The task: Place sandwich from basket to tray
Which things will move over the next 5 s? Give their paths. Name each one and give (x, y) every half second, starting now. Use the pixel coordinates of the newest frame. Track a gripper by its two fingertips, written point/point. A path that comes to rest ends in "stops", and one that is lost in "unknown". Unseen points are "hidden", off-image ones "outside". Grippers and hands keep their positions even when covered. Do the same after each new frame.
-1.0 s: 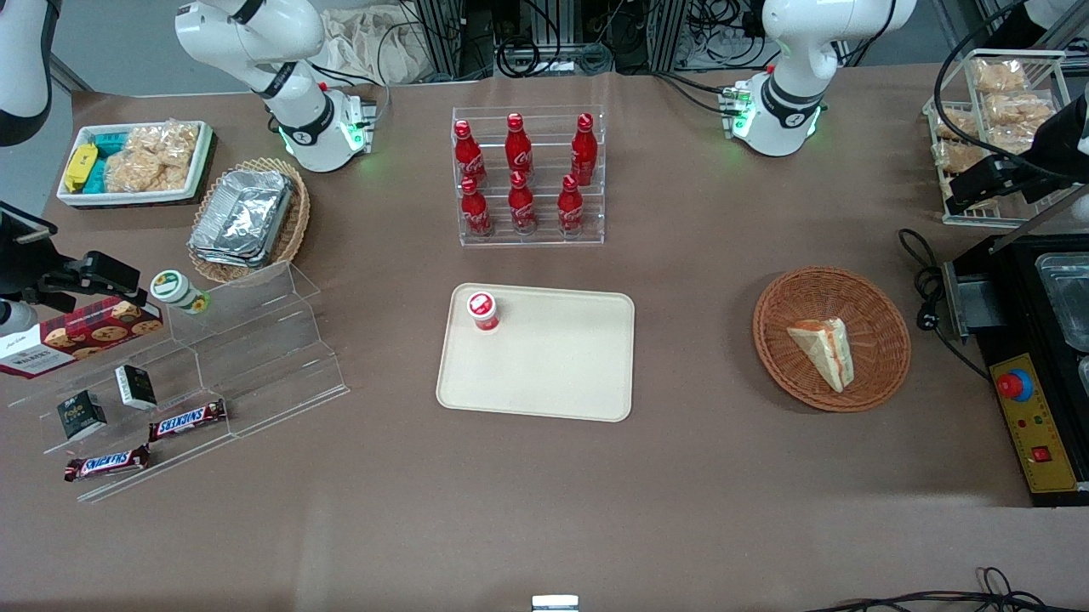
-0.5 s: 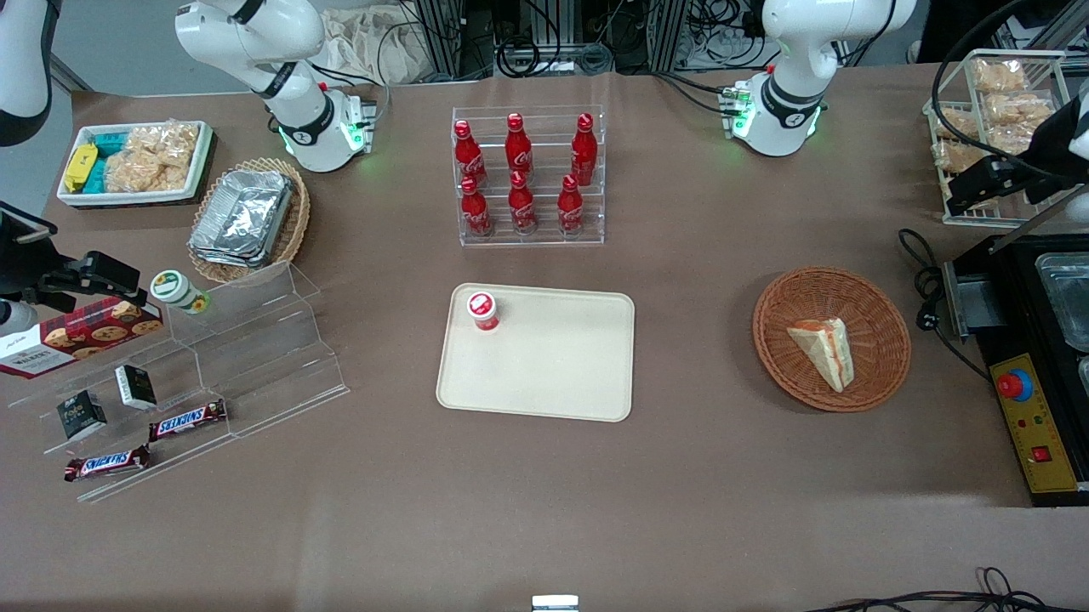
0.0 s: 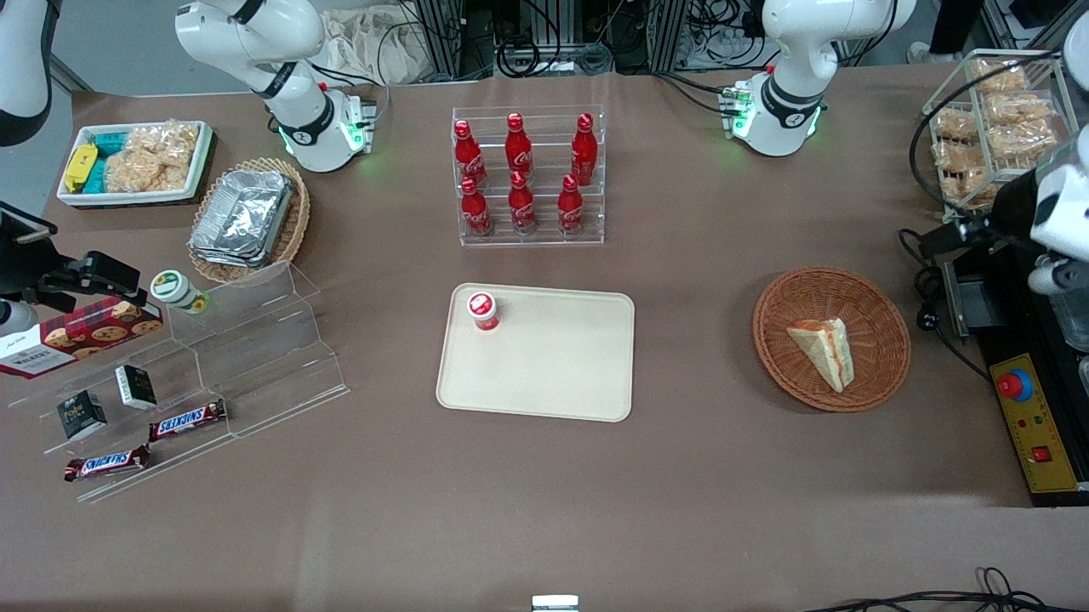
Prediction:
triangular sandwich: (825, 350) (825, 350) (825, 350) (825, 350) (827, 351) (827, 337) (823, 283) (751, 252) (613, 264) (575, 347) (577, 354)
gripper: (929, 262)/(991, 244) (887, 338)/(935, 315) (843, 365)/(882, 342) (824, 369)/(859, 346) (826, 366)/(844, 354) (842, 370)/(850, 366) (847, 317)/(858, 314) (748, 221)/(760, 219) (608, 263)/(618, 262) (568, 353)/(576, 352) (572, 360)/(581, 358)

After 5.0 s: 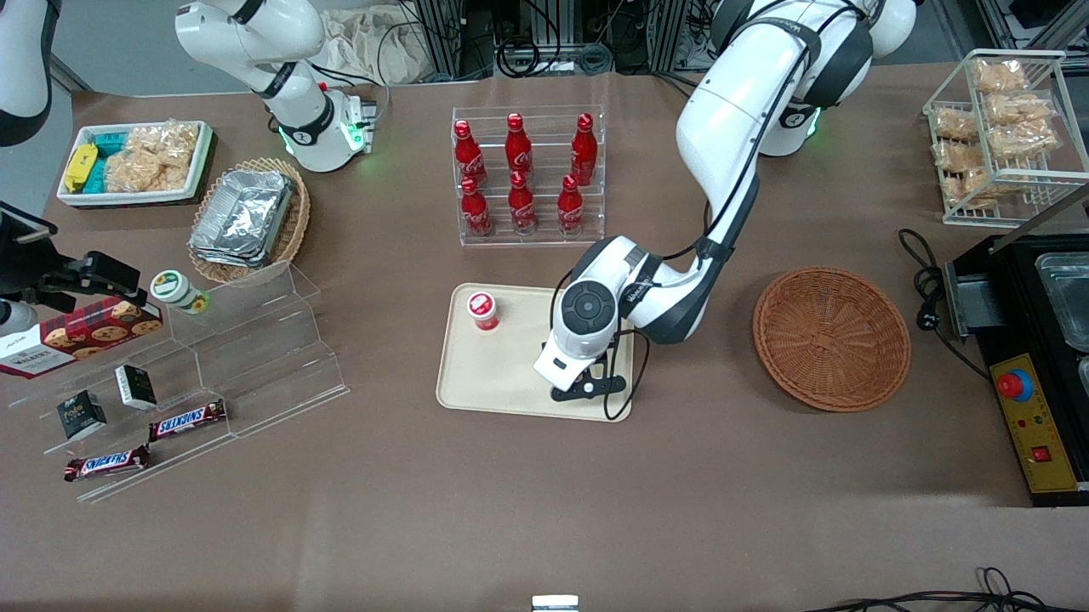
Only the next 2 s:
gripper: (572, 360)/(581, 358) (552, 369)/(589, 359) (603, 358)/(654, 331) (744, 328)/(801, 296) (863, 288)/(930, 268)

